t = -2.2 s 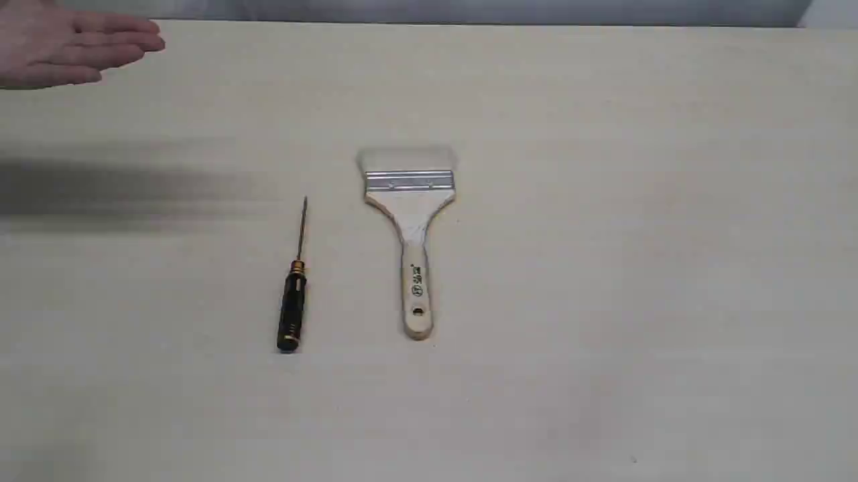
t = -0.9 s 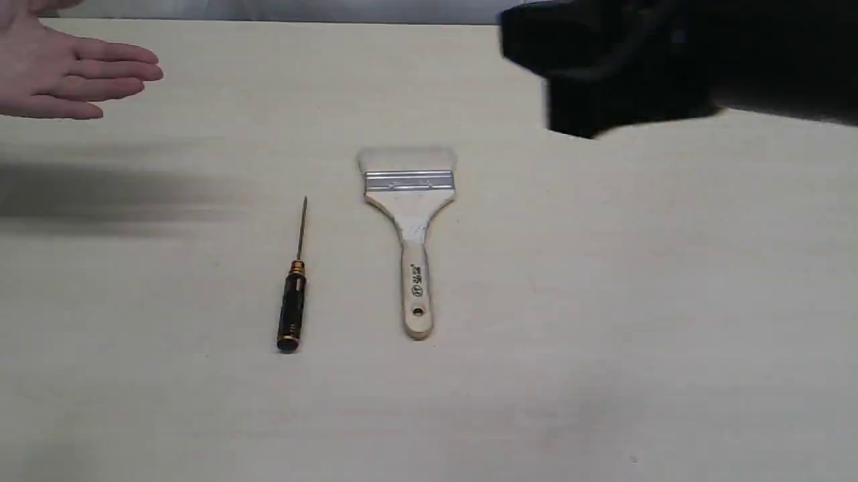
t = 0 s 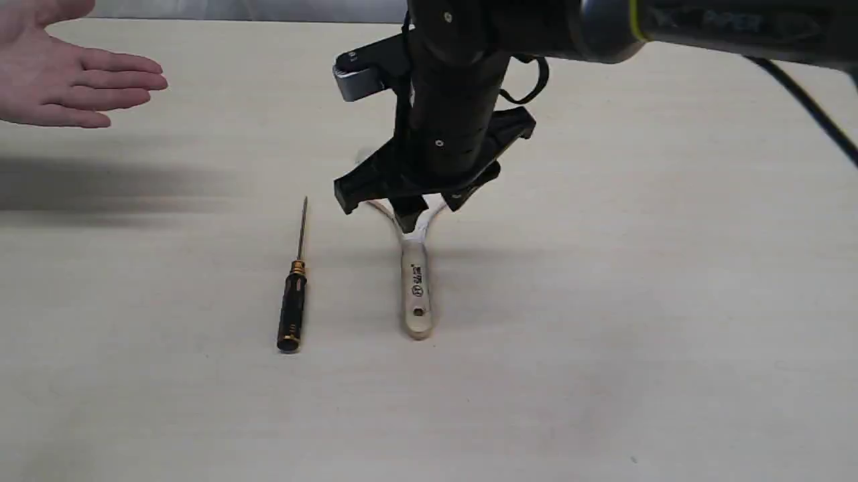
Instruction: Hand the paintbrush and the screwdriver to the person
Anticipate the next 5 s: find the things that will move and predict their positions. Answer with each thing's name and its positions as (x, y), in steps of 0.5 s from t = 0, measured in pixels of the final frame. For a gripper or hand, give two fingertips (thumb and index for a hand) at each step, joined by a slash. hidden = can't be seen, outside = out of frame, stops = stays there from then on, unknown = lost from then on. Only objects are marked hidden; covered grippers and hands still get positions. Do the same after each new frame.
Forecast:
wide paintbrush with wooden handle: (410, 236) (410, 236) (410, 236) (406, 231) (402, 226) (329, 145) (238, 45) (165, 96) (141, 121) (28, 164) hidden
black robot gripper: (408, 232)/(454, 209) (390, 248)/(440, 234) (381, 252)/(430, 241) (385, 249)/(427, 240) (389, 246)/(423, 239) (319, 170)/(357, 163) (230, 77)/(276, 68) (173, 130)/(208, 121) (173, 145)/(233, 123) (244, 142)/(295, 121) (268, 203)/(321, 183)
human hand: (92, 4)/(162, 68) (95, 5)/(164, 71) (98, 8)/(165, 74) (101, 12)/(168, 79) (104, 15)/(171, 85) (124, 38)/(191, 102) (149, 66)/(215, 123) (181, 79)/(255, 141) (177, 82)/(249, 149) (76, 84)/(84, 155) outside

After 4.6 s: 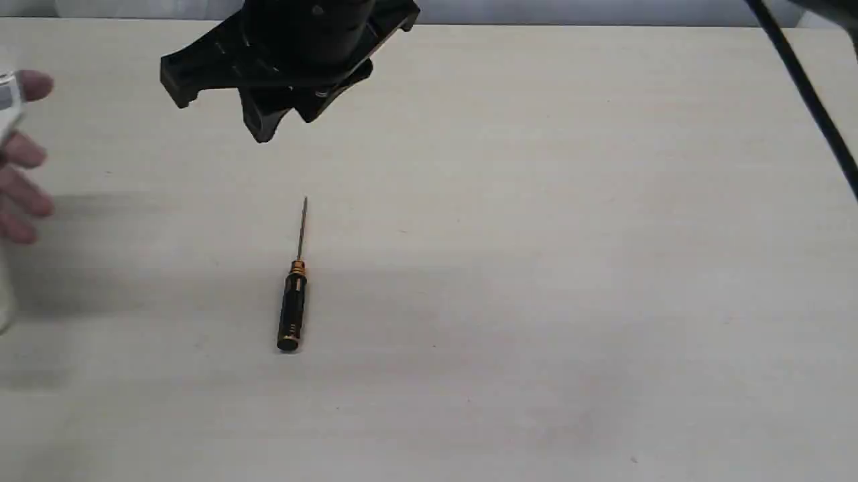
black and gold screwdriver: (295, 280) (295, 280) (295, 280) (295, 280) (293, 278) (263, 233) (214, 169) (164, 112) (152, 110) hidden hidden
black robot gripper: (261, 142)/(308, 122) (269, 218)/(324, 198) (272, 253)/(324, 236) (274, 289)/(324, 274) (283, 301)/(316, 292) (257, 257)/(281, 249) (207, 196)/(233, 187) (159, 142)/(186, 134) (138, 126)/(172, 118) outside outside
human hand: (51, 84)/(44, 157) outside outside (131, 0)/(216, 42) (121, 0)/(206, 29) (122, 0)/(207, 36) (137, 15)/(219, 67) (154, 41)/(232, 99) (161, 55)/(235, 116) outside outside

